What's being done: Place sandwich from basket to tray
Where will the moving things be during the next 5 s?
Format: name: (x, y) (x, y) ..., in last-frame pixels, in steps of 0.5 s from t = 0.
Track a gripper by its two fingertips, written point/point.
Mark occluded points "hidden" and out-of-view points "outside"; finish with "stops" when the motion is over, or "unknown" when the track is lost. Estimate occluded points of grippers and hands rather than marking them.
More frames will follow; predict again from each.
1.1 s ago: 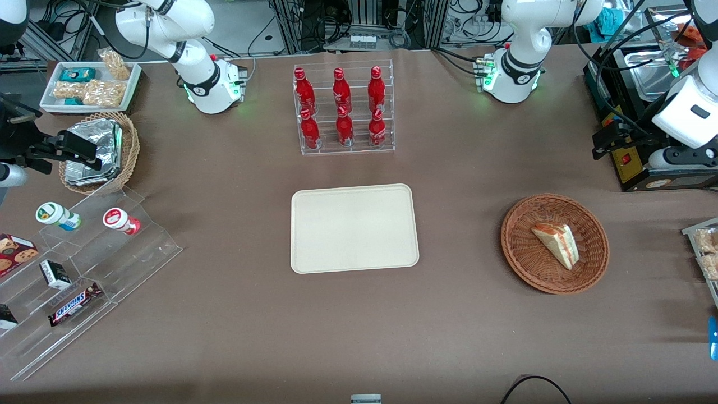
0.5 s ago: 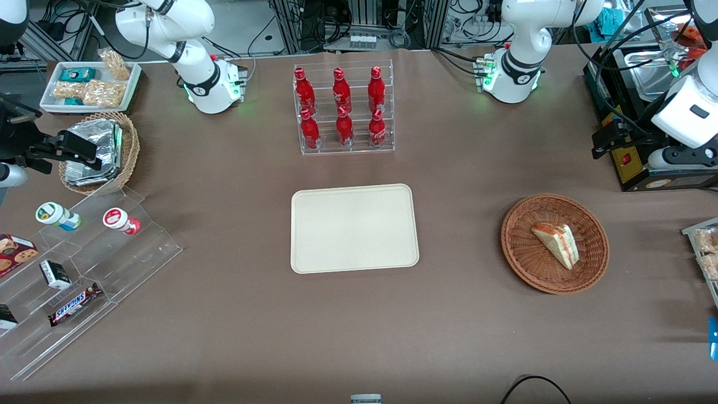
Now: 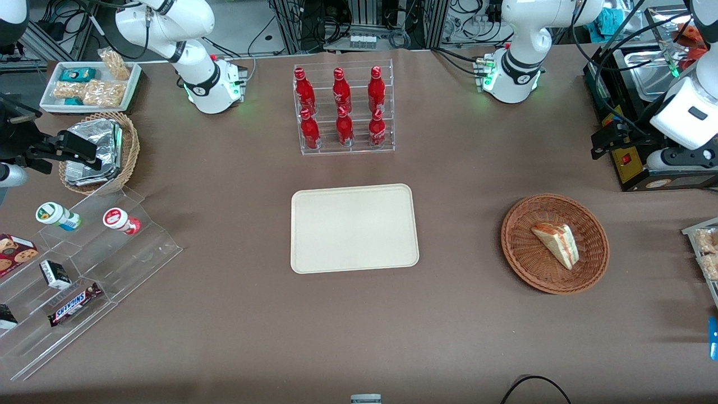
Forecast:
triangular sandwich: (558, 244) (558, 244) (558, 244) (558, 244) (558, 244) (559, 241) (544, 235) (474, 234) (396, 233) (354, 232) (352, 231)
gripper: (595, 156)/(641, 155) (573, 186)/(612, 184) (553, 214)/(586, 211) (549, 236)/(570, 220) (549, 242)/(569, 225) (552, 241)/(562, 232) (547, 222)/(552, 220) (444, 220)/(449, 219) (376, 215)/(380, 215) (351, 216)/(355, 216) (342, 219)/(358, 217)

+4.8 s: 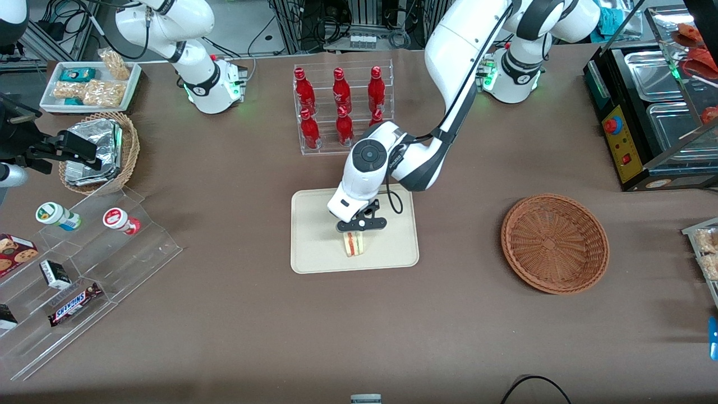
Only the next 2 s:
gripper: (346, 218)/(355, 218) (357, 208)/(388, 206) (418, 215)/(452, 212) (483, 201)/(521, 201) (548, 176)/(590, 179)

